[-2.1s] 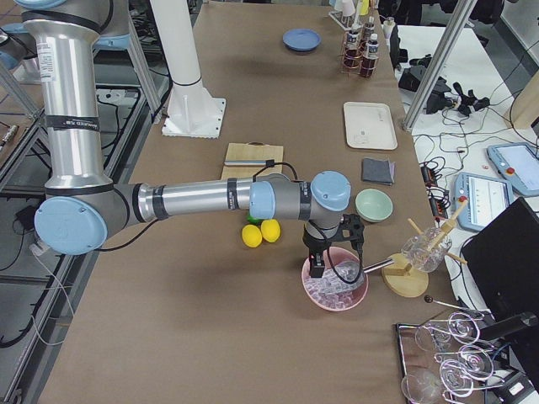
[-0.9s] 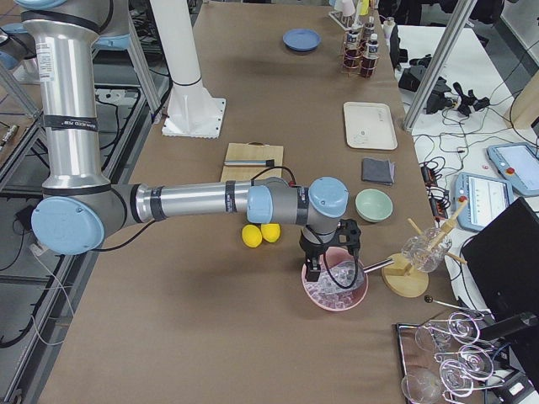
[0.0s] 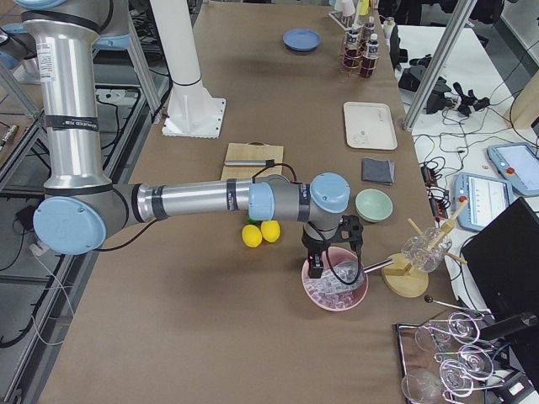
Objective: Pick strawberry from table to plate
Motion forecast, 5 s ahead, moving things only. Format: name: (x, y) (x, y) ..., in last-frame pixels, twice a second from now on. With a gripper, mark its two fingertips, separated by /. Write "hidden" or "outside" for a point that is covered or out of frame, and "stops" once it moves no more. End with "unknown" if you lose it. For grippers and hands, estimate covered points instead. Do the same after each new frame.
robot's left gripper: outside/(297, 2) outside/(298, 2) outside/(300, 2) outside/(300, 3) (304, 0)/(300, 8) (301, 7)/(298, 13) (308, 16)/(305, 21) (312, 24)/(309, 30) (309, 27)/(306, 33) (308, 30)/(305, 34) (306, 35)/(305, 36)
robot's right gripper: (309, 245)/(312, 274) (310, 244)/(313, 273) (311, 243)/(314, 271) (313, 238)/(316, 266) (320, 220)/(324, 247) (325, 202)/(327, 227) (326, 197)/(326, 221) (328, 193)/(327, 217) (330, 188)/(329, 211) stops

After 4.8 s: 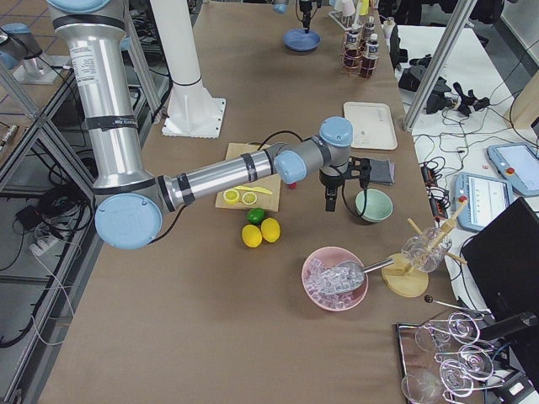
blue plate: (302, 40) (303, 44) (305, 51) (303, 66) (302, 82) (299, 96) (293, 107) (288, 117) stops
small red strawberry: (291, 184) (291, 184) (291, 184) (291, 184) (291, 184) (291, 184) (291, 184) (291, 184) (291, 184) (294, 182) (300, 177)
robot's left gripper: (306, 34)/(305, 35) (306, 36)/(305, 36) (309, 37)/(309, 37) (312, 46)/(312, 46) (302, 71)/(302, 71) (292, 97)/(292, 97) (286, 105)/(286, 105) (287, 99)/(289, 102) (289, 93)/(293, 97) (290, 92)/(294, 95) (292, 87)/(296, 90)
robot's right gripper: (332, 187)/(330, 210) (332, 185)/(330, 208) (332, 184)/(330, 206) (330, 178)/(329, 200) (321, 172)/(322, 192) (312, 166)/(311, 185) (305, 168)/(304, 186) (299, 173)/(299, 190) (296, 175)/(296, 192) (293, 178)/(293, 192) (299, 177)/(299, 183)

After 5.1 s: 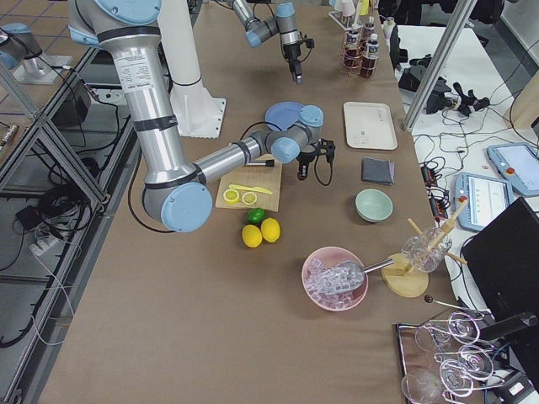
small red strawberry: (301, 176) hidden hidden hidden (286, 119) (287, 119) (287, 120) hidden hidden hidden (287, 120)
robot's left gripper: (295, 84)/(298, 87) (312, 63)/(310, 69) (322, 43)/(318, 50) (318, 37)/(313, 44) (317, 33)/(312, 40) (317, 32)/(313, 39) (316, 29)/(312, 35) (316, 18)/(312, 25) outside outside outside
robot's right gripper: (301, 174)/(301, 180) (306, 144)/(305, 150) (292, 121)/(291, 127) (285, 115)/(284, 120) (286, 117)/(286, 122) (288, 120)/(288, 125) (288, 107)/(286, 119) (294, 109)/(292, 122) (306, 156)/(309, 173) (310, 209)/(314, 233) (304, 242)/(307, 271)

